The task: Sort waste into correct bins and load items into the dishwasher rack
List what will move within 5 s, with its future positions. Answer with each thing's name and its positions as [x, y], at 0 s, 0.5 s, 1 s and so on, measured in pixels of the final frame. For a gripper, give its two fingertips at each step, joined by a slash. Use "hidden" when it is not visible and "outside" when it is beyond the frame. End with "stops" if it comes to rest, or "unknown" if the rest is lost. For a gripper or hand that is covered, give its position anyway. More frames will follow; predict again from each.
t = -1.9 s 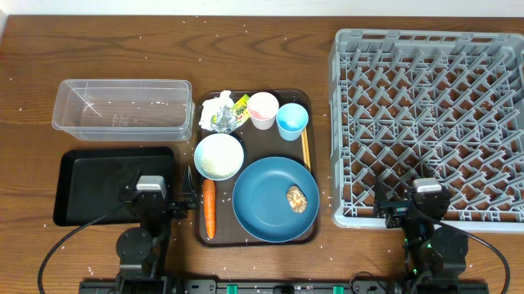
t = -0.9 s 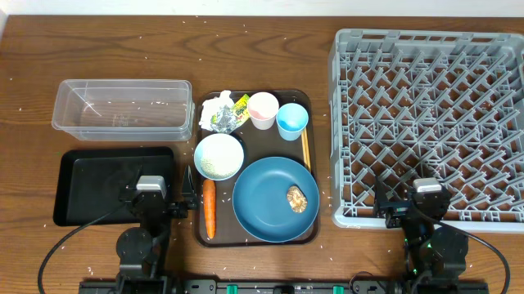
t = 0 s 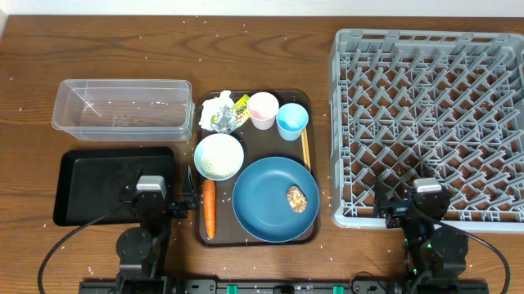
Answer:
pink cup: [263, 110] [263, 110] [263, 110] [263, 110] [263, 110] [263, 110] [262, 107] [254, 100] [282, 121] [295, 134] [295, 136]
robot's left gripper: [144, 167]/[187, 168] [149, 166]/[192, 168] [148, 166]/[192, 168] [154, 116]/[198, 112] [204, 98]/[244, 98] [236, 100]/[261, 103] [249, 107]/[253, 108] [239, 96]/[240, 96] [275, 114]/[275, 114] [291, 121]/[291, 122] [289, 115]/[295, 133]
robot's right gripper: [377, 178]/[422, 173] [376, 178]/[421, 172] [374, 176]/[420, 163] [370, 146]/[411, 142] [360, 139]/[398, 141] [360, 152]/[397, 156] [360, 151]/[397, 155] [360, 147]/[397, 151] [338, 126]/[351, 113] [304, 157]/[304, 127] [300, 154]/[301, 132]

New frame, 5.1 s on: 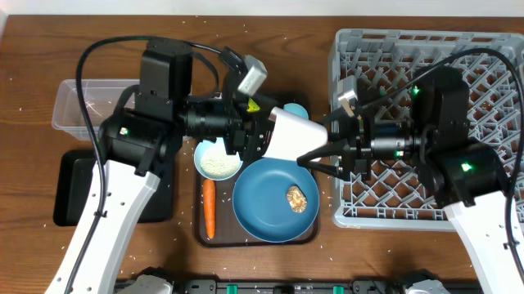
pink cup: [295, 136] [370, 118] [497, 145] [491, 163] [476, 177] [476, 177] [477, 176] [477, 176] [477, 176] hidden hidden
light blue cup: [292, 121] [292, 121] [292, 121] [292, 121] [292, 121] [292, 121] [292, 121] [284, 123] [298, 114] [306, 128] [312, 130]
robot's left gripper: [285, 108]/[296, 136] [277, 101]/[292, 131] [275, 106]/[291, 133] [274, 108]/[290, 135] [266, 107]/[287, 131] [247, 82]/[275, 96] [265, 106]/[284, 113] [274, 120]/[275, 120] [290, 107]/[291, 107] [304, 125]/[305, 126] [311, 120]/[311, 120]
robot's right gripper: [300, 154]/[302, 133] [365, 134]/[384, 131] [485, 148]/[496, 169] [490, 158]/[494, 181] [479, 154]/[483, 188] [465, 126]/[480, 154] [435, 140]/[460, 164] [435, 145]/[461, 169] [403, 143]/[423, 145] [344, 135]/[359, 112] [312, 160]/[319, 132]

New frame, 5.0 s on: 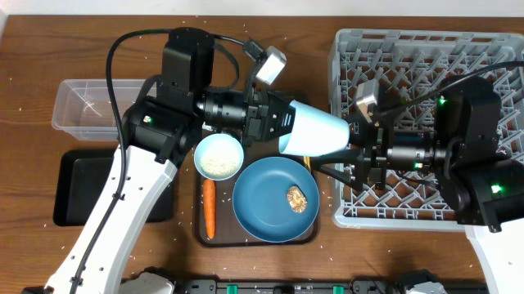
light blue cup: [312, 130] [312, 131] [325, 124] hidden hidden [521, 168] [516, 180] [515, 180] [515, 180] hidden hidden
robot's left gripper: [311, 120]/[311, 120] [312, 121]/[312, 122] [308, 111]/[313, 130] [294, 100]/[301, 117] [293, 104]/[300, 119] [293, 105]/[300, 120] [293, 105]/[300, 120] [249, 124]/[274, 127] [201, 121]/[232, 123] [207, 107]/[233, 113] [219, 117]/[220, 117]
robot's right gripper: [312, 160]/[319, 132] [312, 157]/[317, 127] [326, 145]/[333, 124] [422, 125]/[441, 132] outside outside outside outside [395, 116]/[426, 124] [374, 124]/[404, 130] [373, 124]/[404, 130]

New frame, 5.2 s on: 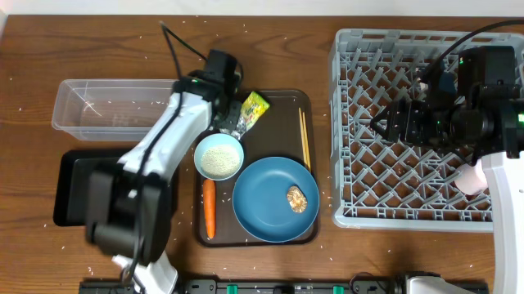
yellow foil wrapper: [245, 116] [165, 73] [154, 106] [155, 122] [153, 127] stops
crumpled white napkin: hidden [216, 109] [216, 109] [216, 109] [216, 109] [216, 109] [218, 113] [209, 118] [181, 116] [158, 114] [159, 112]
robot's left gripper: [220, 115]/[221, 115] [140, 95]/[141, 95] [141, 114]/[142, 112] [137, 92]/[146, 78] [212, 84]/[230, 88] [215, 98]/[232, 104] [223, 105]/[224, 105] [221, 93]/[222, 94] [130, 92]/[130, 91] [130, 103]/[144, 85] [152, 117]/[181, 110]
robot's right gripper: [374, 124]/[404, 130] [373, 123]/[404, 130] [373, 125]/[404, 132] [372, 125]/[405, 133] [372, 127]/[405, 134] [372, 127]/[405, 135] [372, 127]/[405, 135] [372, 127]/[405, 135] [372, 127]/[405, 135] [371, 128]/[406, 136] [377, 121]/[416, 125]

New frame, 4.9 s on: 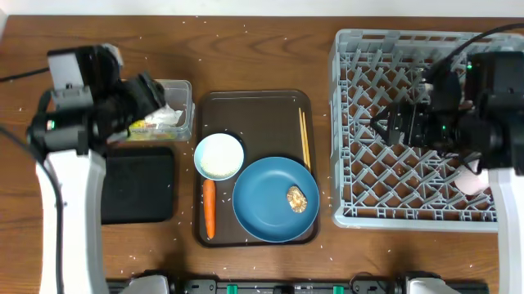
orange carrot: [209, 208] [209, 208] [209, 208] [209, 208] [208, 210] [207, 213] [192, 193] [156, 193] [134, 202] [139, 211] [139, 211]
robot's left gripper: [138, 103]/[165, 91] [185, 144]/[214, 147] [185, 183]/[207, 182] [195, 204]/[213, 203] [205, 203]/[221, 204] [207, 208]/[215, 209] [196, 185]/[204, 185] [123, 188]/[128, 181] [127, 204]/[137, 177] [169, 136]/[197, 130] [212, 134]/[238, 140]
robot's right gripper: [374, 122]/[410, 128] [379, 129]/[423, 133] [379, 133]/[423, 138] stops

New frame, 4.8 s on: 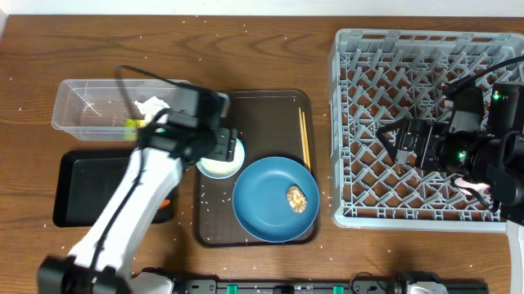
light blue bowl: [219, 155] [219, 155] [219, 155] [220, 155] [220, 154] [220, 150] [206, 134] [146, 152] [121, 165] [114, 172] [115, 175]
white rice: [219, 158] [219, 158] [219, 158] [220, 157] [220, 156] hidden hidden [129, 163] [121, 184] [117, 200] [120, 201]
robot's left gripper: [208, 137]/[235, 143] [226, 140]/[243, 144] [235, 150]/[246, 152] [240, 149]/[249, 152] [239, 147]/[249, 150] [242, 150]/[243, 151] [237, 135]/[238, 135] [161, 132]/[162, 131] [120, 146]/[120, 145] [117, 162]/[117, 162] [115, 163]/[115, 163]

